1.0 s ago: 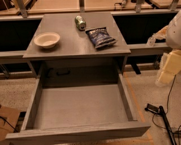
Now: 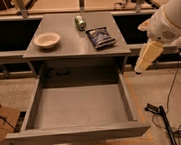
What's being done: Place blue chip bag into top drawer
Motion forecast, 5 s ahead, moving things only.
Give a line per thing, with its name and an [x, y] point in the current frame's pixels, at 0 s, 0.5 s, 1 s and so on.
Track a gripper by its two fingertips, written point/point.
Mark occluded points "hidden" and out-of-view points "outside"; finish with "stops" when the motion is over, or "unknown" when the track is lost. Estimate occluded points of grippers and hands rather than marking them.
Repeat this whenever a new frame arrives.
blue chip bag: [101, 38] [101, 38] [101, 38] [101, 38] [101, 38] [101, 37] [101, 36] [100, 36] [101, 39] [103, 46] [102, 49]
robot gripper with yellow fingers: [138, 71]/[139, 28] [126, 59]/[130, 19] [119, 58]/[128, 22] [111, 54]/[123, 24] [104, 49]/[118, 26] [97, 48]/[112, 29] [96, 45]/[106, 33] [98, 42]/[104, 37] [102, 41]/[107, 36] [106, 48]/[111, 41] [107, 51]/[111, 44]

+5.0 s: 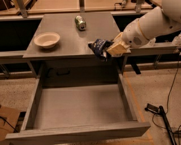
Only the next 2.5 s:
blue chip bag: [102, 49] [98, 70] [98, 93] [99, 105] [97, 106] [96, 108]
robot gripper with yellow fingers: [107, 51]/[111, 44] [102, 73]/[107, 65] [101, 97]/[105, 89] [100, 109]/[105, 102] [98, 110]/[103, 104] [93, 102]/[98, 90]

